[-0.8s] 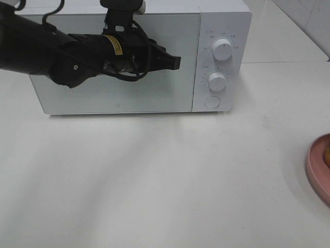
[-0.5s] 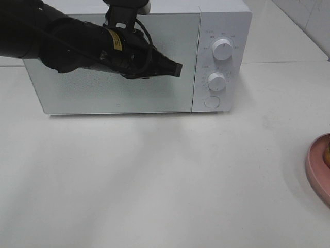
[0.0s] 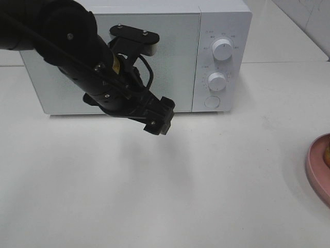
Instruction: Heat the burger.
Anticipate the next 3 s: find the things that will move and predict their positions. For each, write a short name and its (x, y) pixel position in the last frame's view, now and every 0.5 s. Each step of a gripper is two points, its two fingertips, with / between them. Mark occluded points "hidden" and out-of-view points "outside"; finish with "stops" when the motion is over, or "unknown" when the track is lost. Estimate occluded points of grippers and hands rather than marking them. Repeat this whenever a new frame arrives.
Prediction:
black robot gripper: (159, 132)/(168, 131) (112, 141)/(118, 137) outside outside outside outside outside

